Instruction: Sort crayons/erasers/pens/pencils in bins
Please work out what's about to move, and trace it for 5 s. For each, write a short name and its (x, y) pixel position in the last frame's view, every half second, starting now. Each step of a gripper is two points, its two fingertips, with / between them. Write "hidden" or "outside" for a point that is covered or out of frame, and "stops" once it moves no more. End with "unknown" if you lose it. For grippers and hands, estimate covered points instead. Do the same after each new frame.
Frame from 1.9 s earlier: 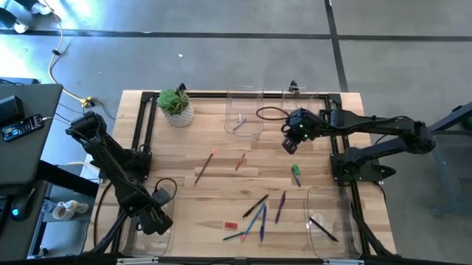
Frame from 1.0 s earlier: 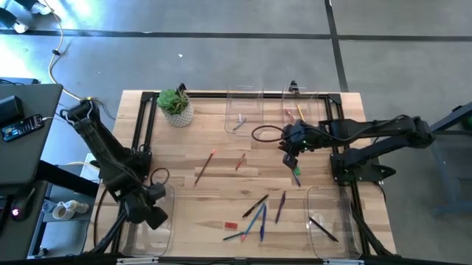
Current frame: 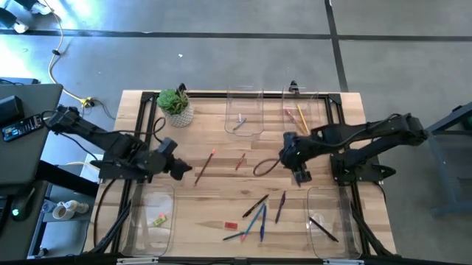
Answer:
robot's left gripper: (187, 165)/(192, 168) (189, 157)/(194, 160) stops
robot's right gripper: (284, 168)/(282, 161) (283, 186)/(279, 180) (283, 198)/(278, 192) (284, 206)/(279, 201) (282, 210)/(277, 205) (282, 209)/(277, 205) (280, 207)/(280, 206) (282, 200)/(282, 200) (279, 186)/(279, 186) (296, 175)/(296, 175) (314, 186)/(314, 186)

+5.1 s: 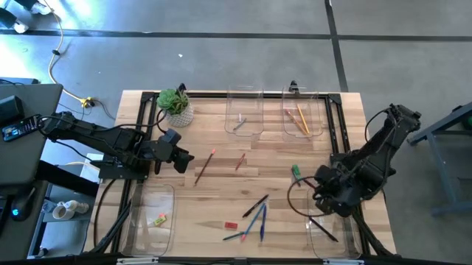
robot's left gripper: (189, 153)/(194, 157) (193, 156)/(198, 160) (202, 160)/(208, 164) (200, 156)/(206, 161) (202, 162)/(207, 167) (202, 156)/(209, 162) (206, 154)/(213, 159) (207, 151)/(214, 156) (206, 154)/(213, 159) (209, 156)/(212, 158) (210, 158)/(210, 158)
robot's right gripper: (316, 190)/(316, 189) (327, 205)/(327, 204) (331, 219)/(331, 219) (328, 228)/(328, 228) (326, 229)/(326, 229) (323, 231)/(323, 230) (322, 233)/(324, 229) (320, 233)/(323, 228) (321, 223)/(323, 220) (318, 216)/(319, 213) (313, 213)/(314, 210)

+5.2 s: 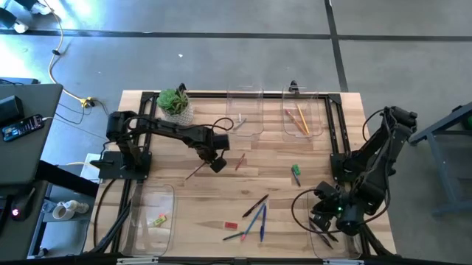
dark red pencil with pink eraser: (201, 166) (213, 161) (225, 157) (239, 148) (246, 136) (249, 128) (249, 123) (249, 122) (252, 118) (267, 107) (287, 101)
robot's left gripper: (210, 158)/(210, 159) (220, 159)/(220, 160) (234, 149)/(234, 149) (246, 136)/(246, 137) (252, 122)/(252, 123) (253, 118)/(253, 118) (252, 113)/(252, 113) (252, 113)/(252, 113) (251, 111)/(252, 114) (245, 104)/(247, 109) (237, 98)/(240, 103)
robot's right gripper: (311, 212)/(313, 209) (301, 203)/(302, 200) (290, 186)/(291, 183) (287, 162)/(291, 156) (280, 141)/(283, 134) (267, 124)/(269, 116) (251, 127)/(252, 120) (247, 123)/(247, 119) (249, 117)/(249, 117) (263, 107)/(263, 107) (287, 93)/(287, 93)

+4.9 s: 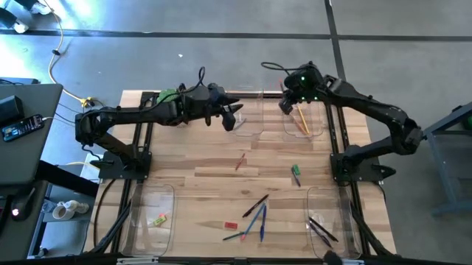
dark red pencil with pink eraser: (286, 99) (290, 108) (295, 118) (296, 123) stops
robot's left gripper: (239, 100)/(242, 104) (226, 94)/(230, 98) (220, 85)/(224, 88) (220, 84)/(224, 88) (220, 84)/(223, 88) (216, 89)/(219, 93) (209, 103)/(212, 107) (219, 124)/(222, 127) (222, 125)/(226, 128) (227, 144)/(231, 147) (234, 156)/(238, 159)
robot's right gripper: (282, 94)/(282, 94) (295, 102)/(295, 102) (298, 112)/(298, 112) (296, 116)/(296, 116) (295, 119)/(297, 117) (294, 114)/(297, 112) (292, 121)/(295, 118) (292, 128)/(294, 125) stops

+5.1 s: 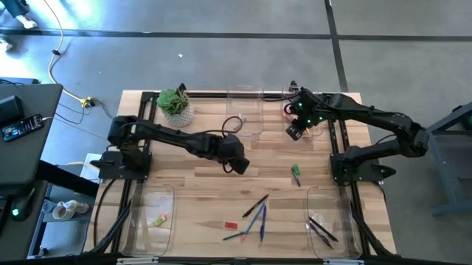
robot's left gripper: (234, 157)/(238, 160) (235, 157)/(239, 160) (237, 159)/(241, 162) (236, 160)/(240, 164) (234, 162)/(235, 163) (234, 168)/(234, 168) (237, 169)/(237, 169) (249, 160)/(249, 160) (245, 124)/(245, 124) (235, 102)/(235, 102) (234, 107)/(234, 107)
robot's right gripper: (292, 126)/(295, 123) (290, 125)/(293, 122) (290, 125)/(292, 122) (290, 125)/(293, 122) (290, 125)/(293, 122) (290, 125)/(293, 122) (290, 125)/(293, 122) (290, 125)/(293, 122) (286, 122)/(289, 119) (279, 112)/(282, 109) (282, 108)/(286, 106)

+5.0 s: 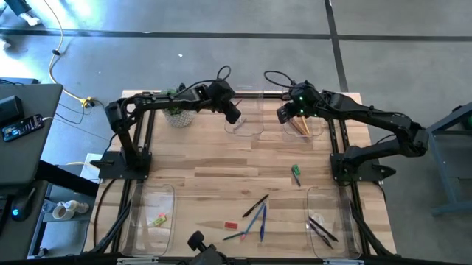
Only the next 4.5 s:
red crayon: (236, 105) (237, 109) (236, 111) (236, 116) (235, 120) stops
robot's left gripper: (234, 107)/(234, 107) (234, 111)/(234, 111) (233, 114)/(233, 114) (232, 113)/(233, 115) (232, 111)/(234, 113) (230, 99)/(232, 102) (219, 107)/(220, 109) stops
robot's right gripper: (282, 108)/(286, 106) (282, 121)/(286, 120) (283, 140)/(287, 139) (289, 155)/(293, 153) (293, 162)/(297, 160) (296, 169)/(300, 167) (296, 164)/(300, 162) (294, 171)/(302, 168) (294, 180)/(300, 177) (295, 182)/(299, 181)

